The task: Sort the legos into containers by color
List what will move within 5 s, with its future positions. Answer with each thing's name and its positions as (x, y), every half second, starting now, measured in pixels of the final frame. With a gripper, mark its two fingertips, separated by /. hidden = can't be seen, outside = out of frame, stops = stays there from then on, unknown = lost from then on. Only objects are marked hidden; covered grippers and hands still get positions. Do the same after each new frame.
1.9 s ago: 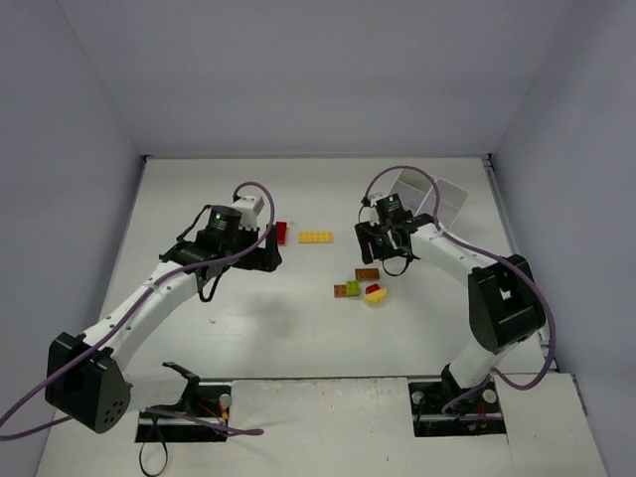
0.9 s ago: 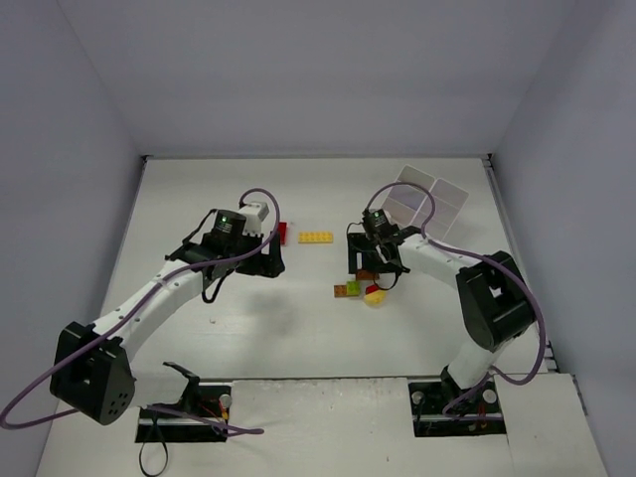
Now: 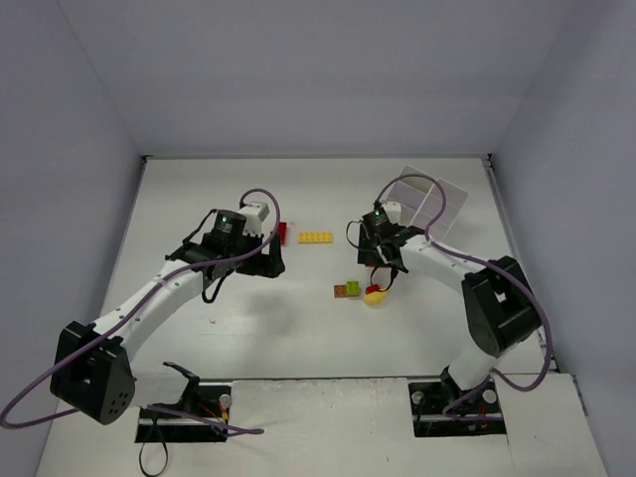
flat brown lego plate: (345, 291) (345, 291) (345, 291) (345, 291) (345, 291) (345, 291) (345, 291) (345, 291) (342, 288) (328, 261) (318, 247)
robot's left gripper: (254, 262)/(283, 267) (255, 263)/(284, 267) (254, 262)/(283, 267) (254, 262)/(284, 267) (254, 262)/(283, 267) (254, 262)/(283, 267) (253, 261)/(283, 266) (253, 261)/(283, 266) (253, 261)/(283, 266) (281, 259)/(301, 260) (300, 250)/(317, 249)
robot's right gripper: (367, 258)/(389, 260) (428, 211)/(450, 221) (435, 205)/(456, 215) (434, 202)/(455, 212) (432, 200)/(457, 211) (382, 207)/(408, 209) (342, 271)/(365, 270) (340, 285)/(359, 284) (345, 284)/(356, 284) (331, 250)/(341, 248) (320, 242)/(330, 239)

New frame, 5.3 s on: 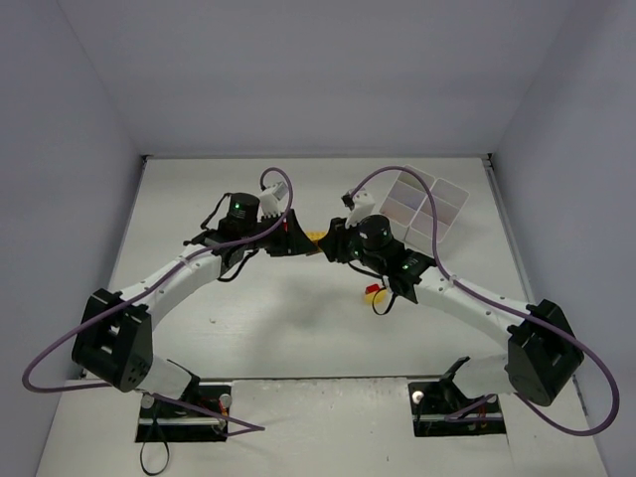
flat brown lego plate: (316, 248) (315, 247) (305, 244) (292, 244) (272, 241) (271, 246) stops
robot's left gripper: (306, 249)/(316, 248) (311, 247)/(314, 247) (302, 248)/(305, 248) (287, 248)/(291, 248) (268, 245)/(272, 246) (268, 250)/(272, 251) stops
robot's right gripper: (319, 242)/(329, 239) (319, 243)/(328, 240) (337, 232)/(347, 229) (372, 220)/(383, 219) (396, 206)/(407, 207) (420, 190)/(431, 192) (425, 184)/(436, 186) (430, 184)/(441, 186) (430, 184)/(441, 186) (426, 183)/(436, 186) (421, 175)/(432, 178)

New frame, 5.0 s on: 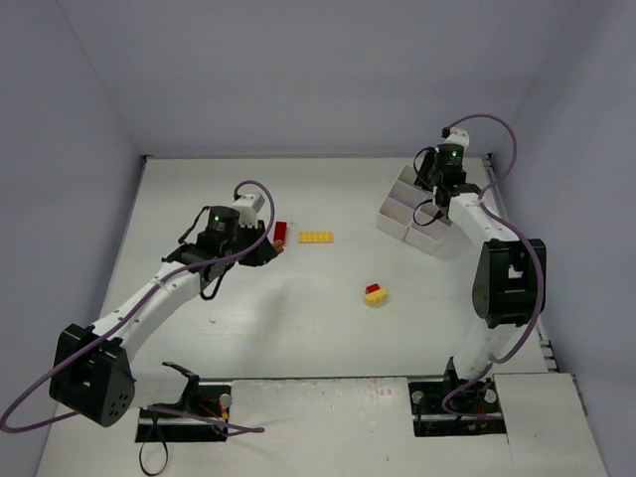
flat brown lego plate: (274, 248) (275, 249) (293, 245) (310, 237) (315, 238) (314, 240) (349, 229) (393, 218) (415, 216) (428, 215) (434, 214)
robot's left gripper: (271, 252)/(275, 253) (271, 253)/(275, 253) (285, 248)/(288, 249) (305, 240)/(307, 243) (309, 240)/(311, 243) (312, 244)/(313, 248) (292, 229)/(309, 243) (255, 236)/(280, 245) (236, 235)/(265, 241) stops
robot's right gripper: (422, 175)/(432, 178) (416, 173)/(431, 176) (399, 173)/(414, 175) (332, 221)/(337, 212) (326, 248)/(325, 236) (320, 246)/(320, 242) (351, 234)/(354, 231) (393, 221)/(398, 220) (416, 219)/(421, 219) (427, 221)/(433, 221) (431, 219)/(437, 220)

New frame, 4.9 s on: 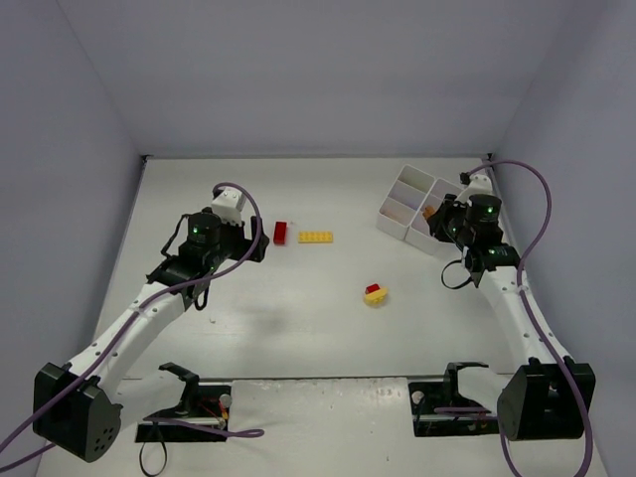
flat brown lego plate: (431, 215) (441, 214) (441, 210) (442, 206) (441, 202) (437, 207) hidden hidden hidden hidden hidden
robot's left gripper: (237, 232)/(267, 238) (239, 235)/(269, 241) (240, 234)/(270, 241) (240, 234)/(270, 241) (240, 234)/(269, 241) (239, 235)/(268, 243) (240, 235)/(269, 243) (238, 236)/(268, 243) (232, 247)/(262, 253) (219, 252)/(251, 258) (217, 256)/(249, 261)
robot's right gripper: (430, 219)/(436, 220) (440, 220)/(445, 221) (439, 212)/(445, 214) (440, 211)/(445, 213) (442, 204)/(448, 204) (438, 210)/(444, 209) (433, 213)/(453, 207) (380, 210)/(400, 199) (324, 237)/(336, 217) (308, 245)/(317, 225) (303, 246)/(309, 230)

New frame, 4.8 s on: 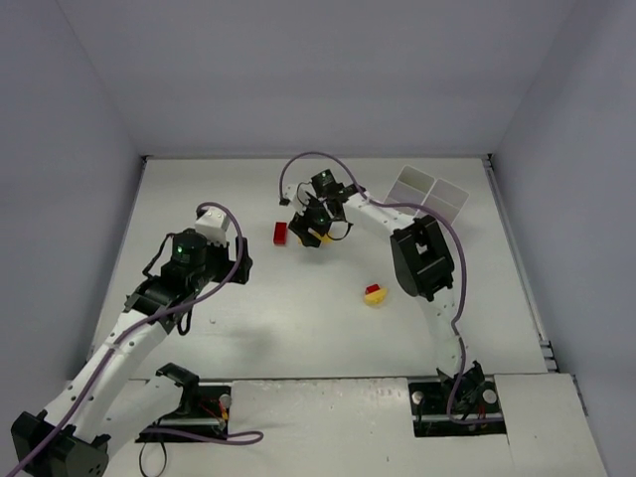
long yellow lego plate: (315, 236) (315, 237) (361, 204) (434, 189) hidden hidden hidden hidden (439, 195) stops
robot's right gripper: (304, 246)/(312, 226) (304, 241)/(307, 234) (349, 194)/(358, 188) (439, 171)/(451, 172) (457, 174)/(468, 177) (456, 170)/(467, 173) (456, 174)/(466, 177) (452, 173)/(468, 178) (375, 174)/(396, 172) (291, 214)/(315, 211) (272, 229)/(294, 227)

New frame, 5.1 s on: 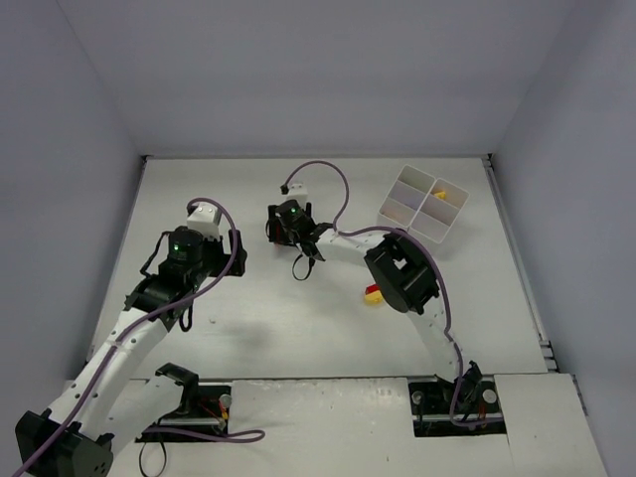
red rectangular lego brick: (280, 234) hidden hidden hidden hidden hidden hidden hidden hidden hidden (433, 236)
robot's left gripper: (211, 250)/(244, 252) (211, 250)/(244, 252) (213, 251)/(245, 253) (223, 243)/(254, 247) (231, 238)/(261, 243) stops
robot's right gripper: (272, 231)/(293, 228) (289, 236)/(299, 234) (363, 212)/(374, 208) (407, 218)/(419, 214) (424, 211)/(436, 206) (419, 217)/(431, 212) (421, 227)/(431, 222) (424, 225)/(434, 218) stops

